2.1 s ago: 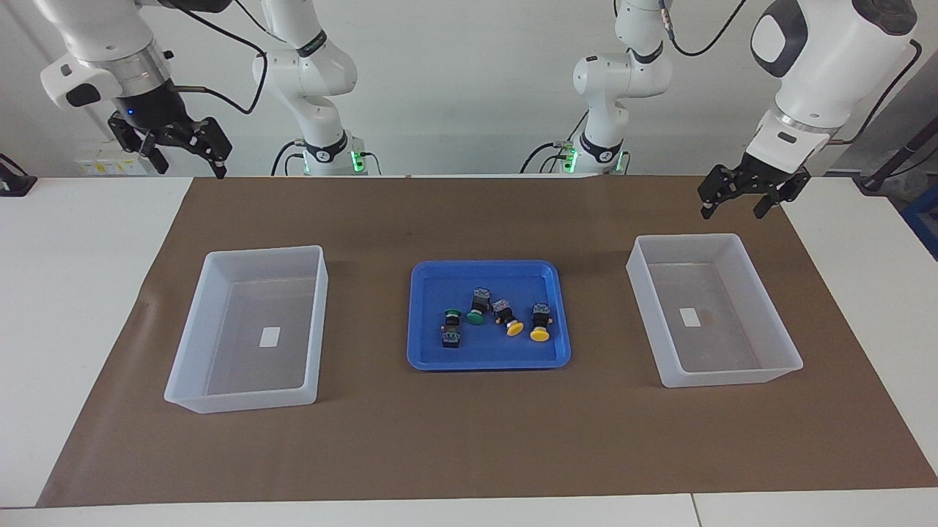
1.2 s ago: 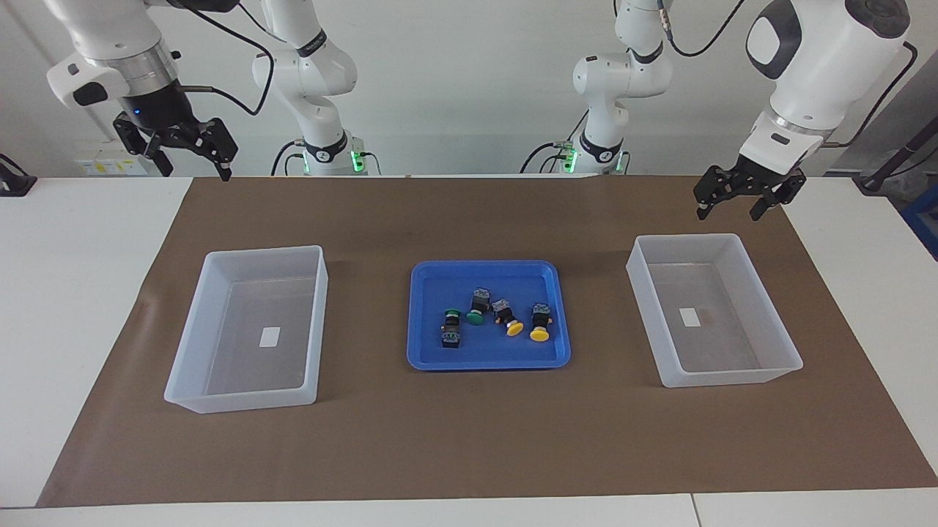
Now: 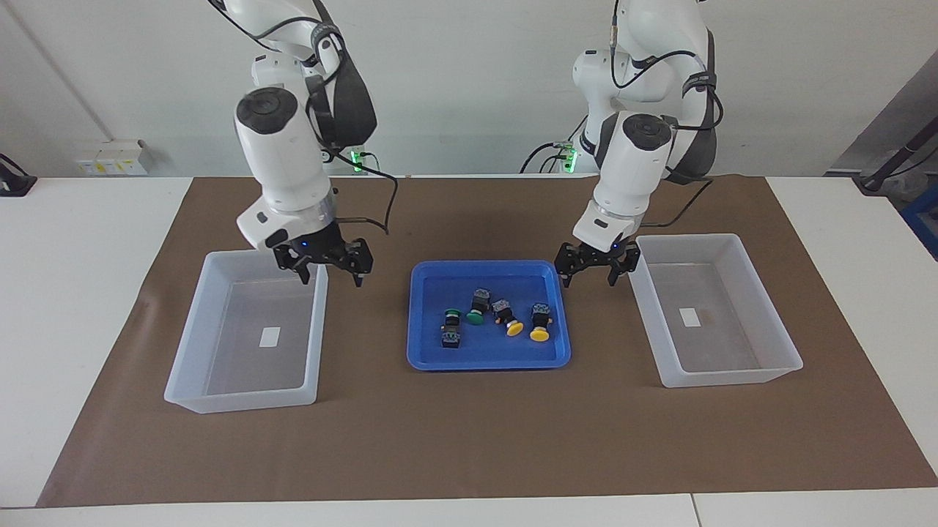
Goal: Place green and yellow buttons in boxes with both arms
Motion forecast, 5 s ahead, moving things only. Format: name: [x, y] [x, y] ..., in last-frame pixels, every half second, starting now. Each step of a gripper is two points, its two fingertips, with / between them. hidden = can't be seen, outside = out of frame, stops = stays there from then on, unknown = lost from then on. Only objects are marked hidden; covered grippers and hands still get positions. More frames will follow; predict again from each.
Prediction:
green push button: [451, 328] [451, 328] [451, 328] [451, 328] [450, 328] [407, 327] [301, 319] [242, 320] [255, 332] [264, 336] [266, 337]
yellow push button: [541, 322] [541, 322] [541, 322] [541, 322] [541, 322] [542, 322] [544, 323] [574, 329] [656, 328] [693, 325] [686, 321]
robot's left gripper: [571, 284]/[612, 283] [546, 302]/[585, 300] [532, 308]/[570, 306] [528, 312]/[564, 309] [522, 313]/[556, 310] [524, 319]/[550, 317] [533, 322]/[550, 320] [560, 326]/[577, 322] [647, 323]/[665, 317] [693, 315]/[710, 312] [680, 312]/[698, 309]
robot's right gripper: [303, 277]/[352, 280] [385, 322]/[430, 323] [420, 333]/[462, 331] [432, 334]/[468, 330] [441, 336]/[459, 335] [401, 317]/[421, 317] [291, 321]/[312, 322] [231, 324]/[252, 323] [251, 339]/[270, 338] [241, 339]/[279, 336] [301, 311]/[347, 314]

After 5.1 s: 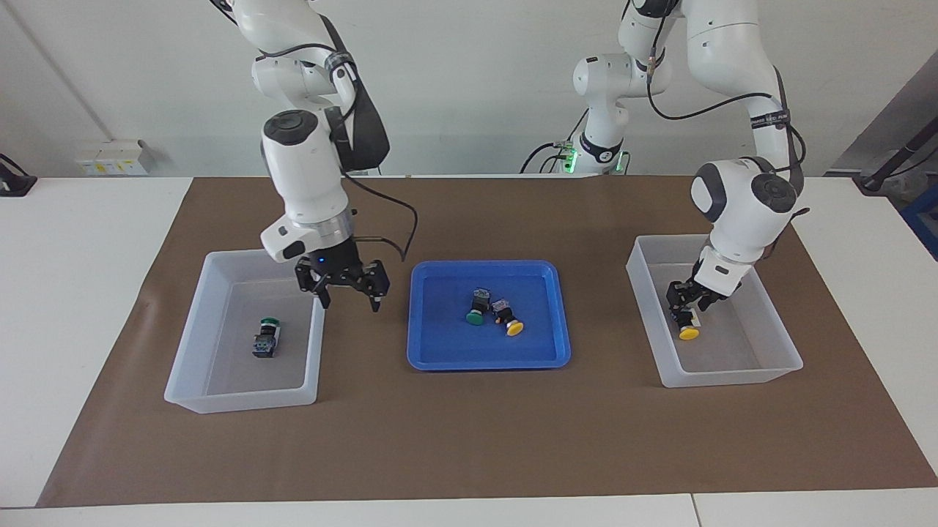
green push button: [478, 306] [478, 306] [478, 306] [478, 306] [476, 307] [476, 307] [471, 306] [462, 303] [353, 313] [238, 333] [240, 342]
robot's left gripper: [677, 312]/[702, 308] [687, 305]/[723, 300] [698, 305]/[735, 299] [659, 309]/[696, 301] [653, 310]/[689, 302] [651, 310]/[687, 301] [616, 313]/[648, 299] [560, 309]/[579, 286] [534, 307]/[539, 278] [514, 314]/[515, 285] [509, 317]/[509, 290]
robot's right gripper: [330, 304]/[375, 307] [415, 292]/[457, 295] [456, 296]/[495, 299] [458, 297]/[496, 304] [463, 299]/[495, 305] [471, 302]/[487, 306] [461, 299]/[478, 304] [403, 296]/[422, 301] [278, 316]/[300, 317] [224, 326]/[245, 326] [228, 336]/[259, 335]

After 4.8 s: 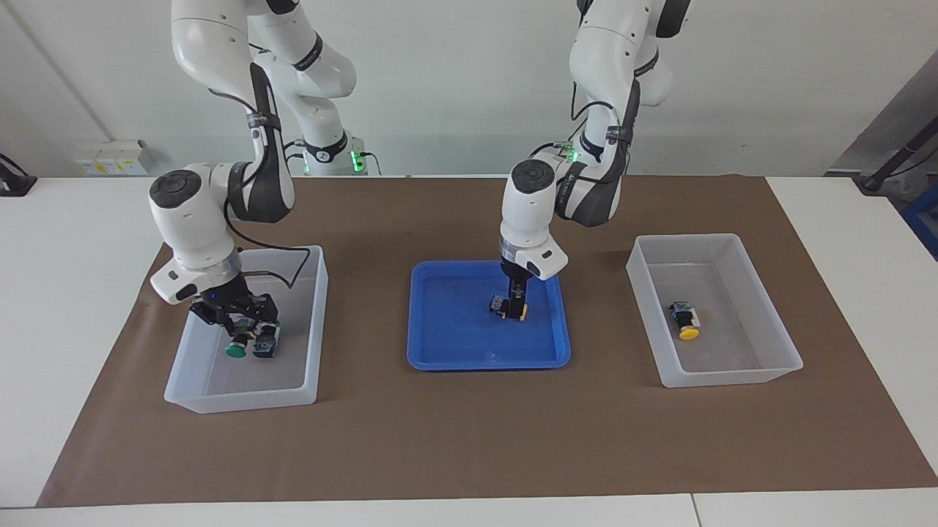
yellow push button: [509, 309] [509, 309] [511, 306] [535, 310] [599, 318] [676, 313] [720, 304] [721, 301] [709, 306] stops
robot's left gripper: [513, 317]/[512, 289] [507, 321]/[507, 294] [507, 318]/[507, 303] [521, 321]/[522, 306] [602, 329]/[604, 312] [690, 317]/[700, 304] [720, 305]/[737, 298] [713, 300]/[730, 296] [717, 295]/[748, 288] [721, 263]/[755, 257] [698, 228]/[738, 225]
robot's right gripper: [234, 335]/[256, 334] [219, 331]/[264, 330] [226, 289]/[276, 294] [204, 223]/[256, 230] [179, 186]/[232, 195] [177, 181]/[229, 188] stops

